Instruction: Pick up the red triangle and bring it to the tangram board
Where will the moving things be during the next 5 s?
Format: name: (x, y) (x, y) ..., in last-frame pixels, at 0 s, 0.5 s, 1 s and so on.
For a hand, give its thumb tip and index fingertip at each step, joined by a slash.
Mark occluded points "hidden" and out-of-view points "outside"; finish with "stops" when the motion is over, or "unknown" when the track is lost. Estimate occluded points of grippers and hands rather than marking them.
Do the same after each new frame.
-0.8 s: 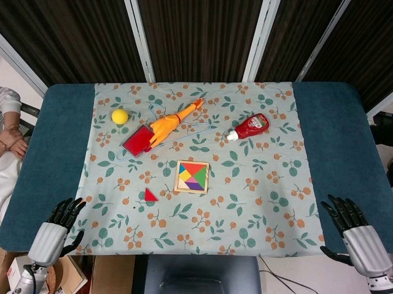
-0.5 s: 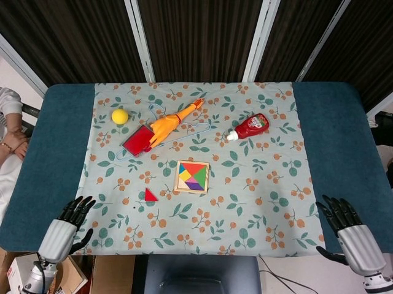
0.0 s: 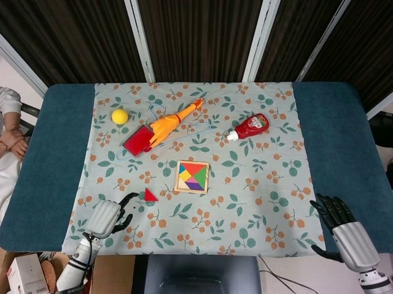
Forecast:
red triangle piece: (150, 196) (150, 196) (150, 196) (149, 196) (156, 196) (174, 192) (183, 187) (184, 185) stops
left robot hand: (131, 215)/(138, 194) (146, 203)/(150, 187) (147, 203)/(151, 189) (148, 203)/(151, 191) (155, 201)/(158, 191) (173, 197)/(177, 187) (183, 192)/(186, 182) (183, 190)/(187, 180) (182, 189)/(186, 179) (177, 194)/(182, 180) (153, 203)/(158, 183)
right robot hand: (312, 246)/(310, 202) (317, 244)/(318, 198) (320, 245)/(321, 198) (320, 246)/(322, 199) (319, 247)/(320, 200) (321, 248)/(323, 201) (326, 249)/(329, 202) (330, 248)/(334, 201) (331, 248)/(336, 200) (331, 247)/(336, 200) (328, 248)/(331, 201)

